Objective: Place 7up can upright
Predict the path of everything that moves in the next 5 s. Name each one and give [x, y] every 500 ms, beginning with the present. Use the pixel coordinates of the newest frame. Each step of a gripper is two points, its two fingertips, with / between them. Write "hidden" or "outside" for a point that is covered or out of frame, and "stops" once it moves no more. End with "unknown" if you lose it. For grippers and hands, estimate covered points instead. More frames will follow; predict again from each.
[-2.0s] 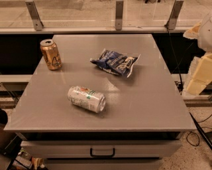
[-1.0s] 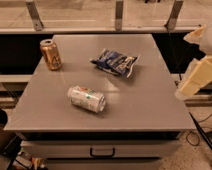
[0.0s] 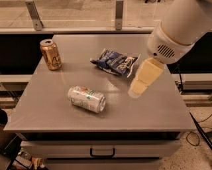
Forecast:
robot gripper with yellow fingers: [133, 96]/[152, 46] [119, 100]/[138, 51] [106, 104]/[124, 55] [94, 108]/[111, 60] [86, 112]/[103, 64] [79, 112]/[95, 66] [75, 113]/[89, 68] [76, 114]/[92, 71] [75, 115]/[93, 73] [74, 116]/[94, 75] [74, 117]/[94, 76]

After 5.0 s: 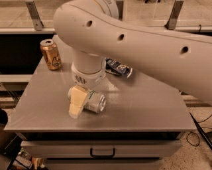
white and silver 7up can: [87, 99] [87, 99] [88, 98] [88, 98] [88, 95] [88, 89] [89, 76] [86, 71] [85, 70] [85, 72] [84, 73]
robot gripper with yellow fingers: [74, 117]/[94, 76] [80, 111]/[92, 86] [83, 107]/[91, 90] [83, 107]/[91, 91] [83, 104]/[91, 88] [83, 98]/[92, 82] [84, 85]/[92, 69] [81, 80]/[89, 64] [80, 79]/[88, 63] [81, 81]/[88, 64] [81, 83]/[87, 65]

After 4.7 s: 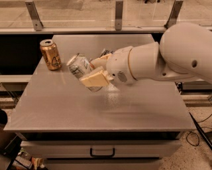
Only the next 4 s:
white and silver 7up can: [85, 72] [83, 74] [82, 75] [82, 77] [84, 79] [85, 82] [90, 83] [93, 84] [92, 84]
robot gripper with yellow fingers: [81, 82]/[88, 64] [80, 83]/[87, 66] [79, 84]/[86, 67] [79, 86]/[86, 69] [80, 88]/[88, 72] [82, 90]/[90, 74] [85, 92]/[94, 77] [88, 94]/[97, 79] [88, 94]/[97, 80]

